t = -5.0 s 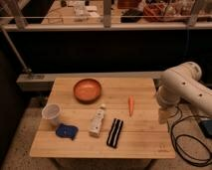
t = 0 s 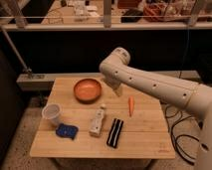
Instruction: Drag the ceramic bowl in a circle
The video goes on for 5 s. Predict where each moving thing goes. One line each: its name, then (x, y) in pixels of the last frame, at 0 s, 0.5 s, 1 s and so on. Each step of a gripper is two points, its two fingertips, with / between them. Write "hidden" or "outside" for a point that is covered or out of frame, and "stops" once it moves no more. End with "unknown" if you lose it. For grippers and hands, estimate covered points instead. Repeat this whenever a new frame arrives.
orange ceramic bowl: (87, 91) (87, 92) (86, 92) (86, 93) (85, 93) (85, 94) (84, 95) (84, 95) (83, 96) stops
robot's right gripper: (119, 97)/(103, 82) (117, 96)/(100, 83) (114, 96)/(98, 83) (112, 97)/(96, 84) (109, 98)/(93, 87) (107, 100)/(92, 89) (105, 102)/(90, 91) (104, 103)/(88, 92) (102, 103)/(88, 94) (96, 101)/(92, 98) (96, 102)/(93, 101)

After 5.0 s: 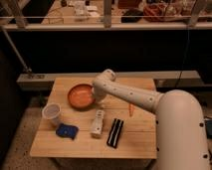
orange ceramic bowl: (82, 97) (82, 97) (82, 98) (82, 99) (82, 99) (82, 100) (83, 100) (83, 101) (83, 102) stops
robot's right gripper: (96, 102)/(93, 101) (102, 104)/(99, 103) (101, 105)/(99, 104) (102, 107)/(99, 106) (101, 107)/(99, 106) (100, 107)/(97, 107) (99, 108)/(96, 107) (98, 107)/(96, 106) (98, 106)/(95, 106) (99, 105)/(96, 105) (99, 105)/(96, 104)

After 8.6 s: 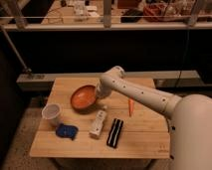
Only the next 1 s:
orange ceramic bowl: (84, 98) (86, 97) (94, 97)
robot's right gripper: (99, 99)/(96, 98) (101, 99)/(98, 98) (109, 100)/(106, 99)

